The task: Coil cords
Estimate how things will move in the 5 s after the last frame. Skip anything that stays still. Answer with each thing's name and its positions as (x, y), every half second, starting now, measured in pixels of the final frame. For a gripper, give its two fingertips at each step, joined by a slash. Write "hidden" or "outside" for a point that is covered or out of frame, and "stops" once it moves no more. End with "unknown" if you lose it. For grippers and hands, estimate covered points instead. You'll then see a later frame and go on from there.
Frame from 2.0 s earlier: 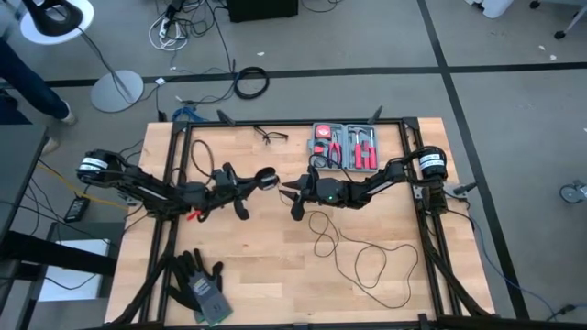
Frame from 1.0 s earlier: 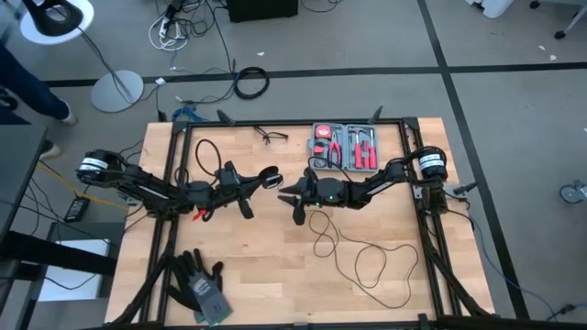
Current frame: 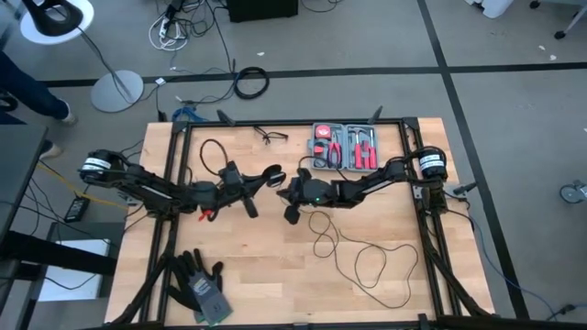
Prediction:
black wire spool: (274, 176) (280, 179) (278, 183) (279, 183) (280, 174) (281, 166) (284, 160) (292, 173) (296, 192) (298, 201) (298, 198)
robot's left gripper: (268, 176)/(268, 176) (274, 179)/(274, 179) (272, 183)/(272, 183) (273, 185)/(273, 185) (277, 177)/(277, 177) (280, 177)/(280, 177) (276, 159)/(276, 159) (289, 172)/(289, 172) (288, 192)/(288, 192) (295, 200)/(295, 200) (295, 196)/(295, 196)
robot's right gripper: (277, 193)/(277, 193) (269, 196)/(269, 196) (275, 191)/(275, 191) (278, 188)/(278, 188) (281, 196)/(281, 196) (296, 192)/(296, 192) (292, 193)/(292, 193) (283, 206)/(283, 206) (294, 205)/(294, 205) stops

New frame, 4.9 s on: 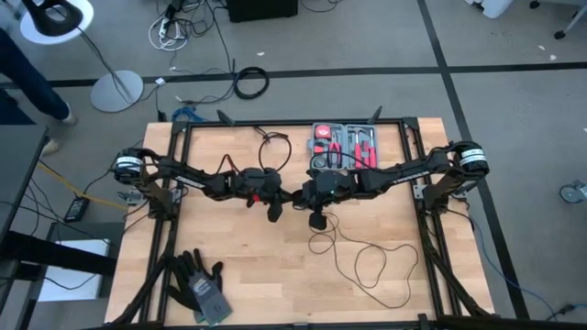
black wire spool: (299, 200) (295, 192) (287, 183) (284, 177) (284, 175) (281, 173) (275, 175) (273, 175) (273, 175) (282, 171) (285, 173)
robot's left gripper: (295, 197)/(295, 198) (289, 192)/(289, 192) (282, 181)/(282, 181) (278, 176)/(278, 176) (279, 177)/(279, 177) (278, 175)/(278, 175) (269, 177)/(269, 177) (269, 176)/(269, 176) (269, 176)/(269, 176) (277, 173)/(277, 173) (278, 173)/(278, 173)
robot's right gripper: (296, 204)/(296, 204) (311, 200)/(311, 200) (296, 199)/(296, 199) (276, 201)/(276, 201) (280, 203)/(280, 202) (290, 213)/(291, 210) (292, 201)/(293, 198) (277, 195)/(279, 190) (277, 194)/(277, 193) (270, 193)/(270, 192) (269, 202)/(269, 202)

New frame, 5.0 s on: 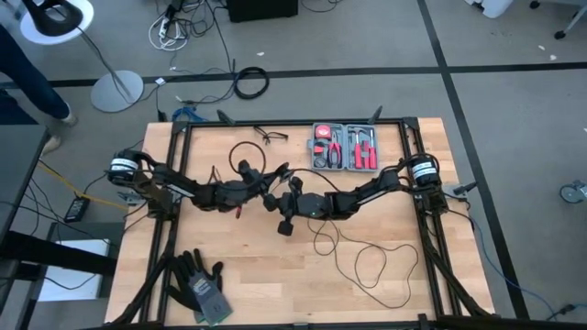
black wire spool: (285, 173) (282, 174) (278, 176) (274, 177) (271, 176) (268, 174) (265, 173) (266, 173) (271, 171) (290, 170) (288, 177)
robot's left gripper: (278, 173)/(278, 173) (278, 184)/(278, 184) (280, 187)/(280, 187) (268, 177)/(268, 177) (258, 175)/(258, 175) (259, 175)/(259, 175) (259, 174)/(259, 174) (259, 174)/(259, 174) (267, 173)/(267, 173) (281, 169)/(281, 169) (282, 175)/(282, 175)
robot's right gripper: (269, 202)/(269, 202) (280, 192)/(280, 192) (304, 185)/(304, 185) (289, 202)/(290, 198) (313, 196)/(315, 190) (300, 205)/(302, 199) (286, 200)/(289, 194) (288, 198)/(289, 197) (288, 195)/(288, 195) (280, 206)/(280, 206) (279, 215)/(279, 215)

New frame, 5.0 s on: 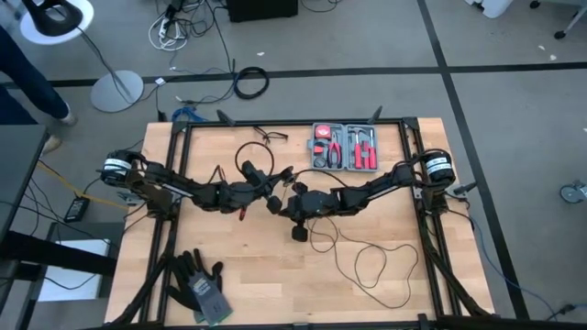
black wire spool: (288, 177) (292, 188) (290, 184) (284, 184) (279, 183) (278, 182) (278, 182) (277, 180) (277, 179) (276, 177) (276, 172)
robot's left gripper: (282, 175)/(282, 175) (286, 187)/(286, 187) (284, 183)/(284, 183) (272, 184)/(272, 184) (271, 182)/(271, 182) (271, 181)/(271, 181) (271, 181)/(271, 181) (271, 180)/(271, 180) (270, 177)/(270, 177) (269, 176)/(269, 176) (269, 171)/(269, 171)
robot's right gripper: (279, 215)/(279, 215) (283, 208)/(283, 208) (286, 210)/(286, 209) (300, 203)/(300, 203) (310, 202)/(310, 201) (310, 203)/(310, 203) (311, 202)/(311, 202) (302, 201)/(302, 201) (294, 204)/(295, 201) (291, 204)/(294, 197) (289, 200)/(292, 195)

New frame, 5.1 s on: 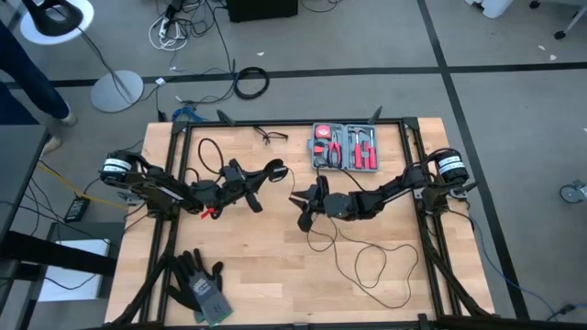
black wire spool: (276, 171) (276, 171) (281, 174) (286, 177) (291, 181) (291, 189) (292, 196) (292, 198) (289, 195) (293, 195) (287, 190)
robot's left gripper: (269, 171)/(269, 171) (269, 171)/(269, 171) (276, 166)/(276, 166) (284, 166)/(284, 166) (284, 179)/(284, 179) (286, 190)/(286, 190) (288, 193)/(288, 193) (289, 196)/(289, 196) (283, 193)/(283, 193) (286, 193)/(286, 193) (272, 183)/(272, 183)
robot's right gripper: (290, 198)/(292, 194) (289, 194)/(289, 194) (284, 192)/(284, 192) (281, 204)/(281, 204) (281, 206)/(281, 206) (283, 202)/(283, 202) (280, 199)/(280, 199) (278, 195)/(278, 195) (288, 191)/(288, 191) (305, 191)/(305, 191) (299, 195)/(300, 191)

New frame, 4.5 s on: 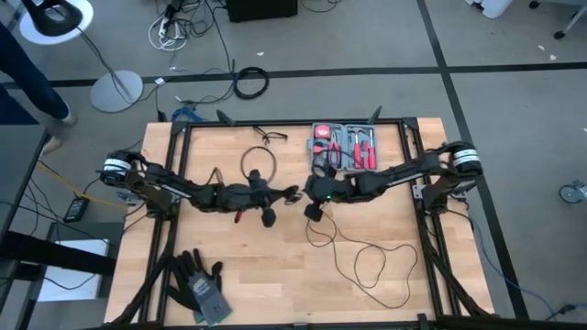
black wire spool: (293, 195) (287, 190) (281, 184) (280, 180) (280, 180) (280, 180) (280, 180) (274, 174) (272, 181) (276, 193) (278, 197)
robot's left gripper: (286, 193)/(286, 193) (272, 183)/(272, 183) (272, 181)/(272, 181) (272, 180)/(272, 180) (272, 179)/(272, 179) (272, 178)/(272, 178) (273, 179)/(273, 179) (265, 171)/(265, 171) (266, 181)/(266, 181) (270, 199)/(270, 199) (273, 195)/(273, 195)
robot's right gripper: (305, 191)/(305, 191) (299, 195)/(300, 191) (308, 197)/(311, 192) (299, 193)/(301, 189) (292, 188)/(295, 184) (292, 186)/(295, 183) (288, 188)/(288, 187) (265, 206)/(265, 206) (260, 218)/(260, 218) (271, 202)/(271, 202) (294, 195)/(294, 195)

